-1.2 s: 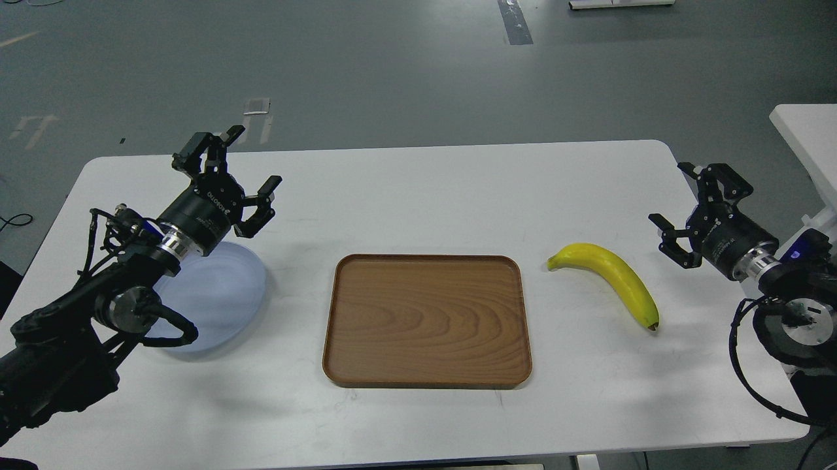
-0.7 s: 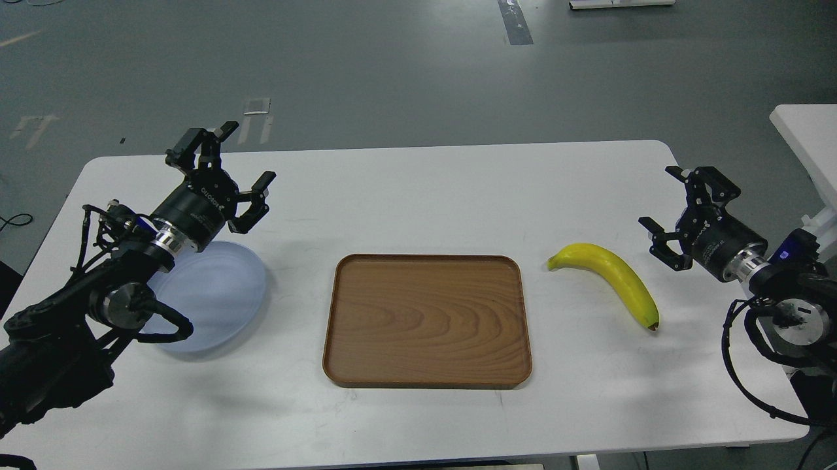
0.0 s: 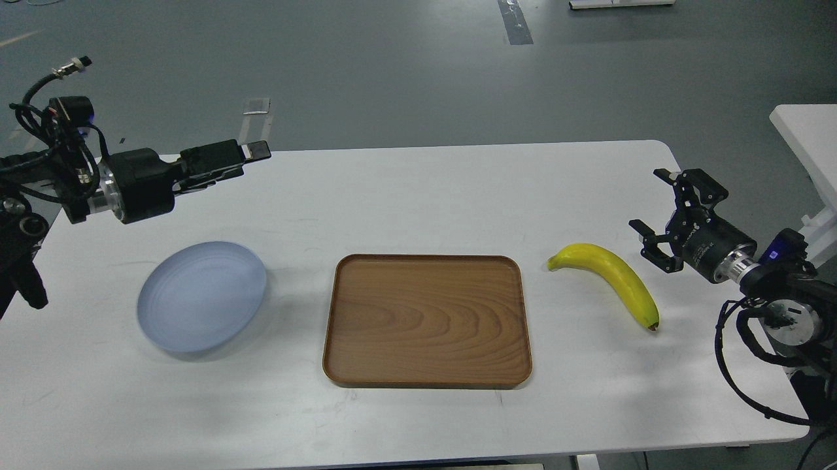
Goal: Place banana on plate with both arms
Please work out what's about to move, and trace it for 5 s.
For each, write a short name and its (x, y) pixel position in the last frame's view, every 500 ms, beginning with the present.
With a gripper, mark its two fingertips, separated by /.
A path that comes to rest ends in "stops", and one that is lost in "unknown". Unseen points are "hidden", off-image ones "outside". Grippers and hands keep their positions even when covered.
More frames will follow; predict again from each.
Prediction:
light blue plate: (203, 296) (203, 296) (203, 296) (217, 275) (238, 245) (282, 232) (421, 282) (438, 310) stops
robot's left gripper: (262, 141)/(239, 160) (178, 266)/(135, 258) (149, 293)/(112, 293) (144, 295)/(144, 295) (155, 279)/(155, 279) (245, 196)/(245, 196) (406, 239)/(406, 239) (398, 265)/(398, 265) (416, 277)/(381, 260) (385, 160)/(360, 184) (168, 111)/(202, 159)

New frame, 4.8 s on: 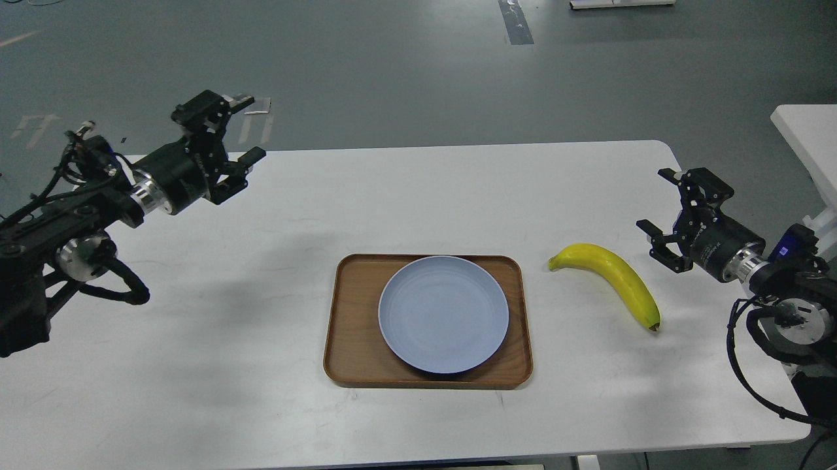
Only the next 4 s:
yellow banana: (613, 275) (613, 275) (613, 275) (613, 271) (613, 258) (586, 239) (467, 252) (448, 276) (443, 289)
robot's left gripper: (237, 90)/(254, 141) (152, 119)/(190, 165) (162, 125)/(198, 171) (160, 125)/(197, 171) (158, 124)/(195, 170) (157, 122)/(194, 168) (158, 118)/(195, 165) (150, 115)/(188, 162) (150, 115)/(188, 162)
robot's right gripper: (667, 171)/(644, 219) (637, 176)/(653, 212) (616, 260)/(657, 249) (592, 274)/(627, 259) (615, 280)/(615, 280) (581, 228)/(582, 227) (467, 257)/(469, 256) (436, 296)/(464, 265) (438, 191)/(476, 189)

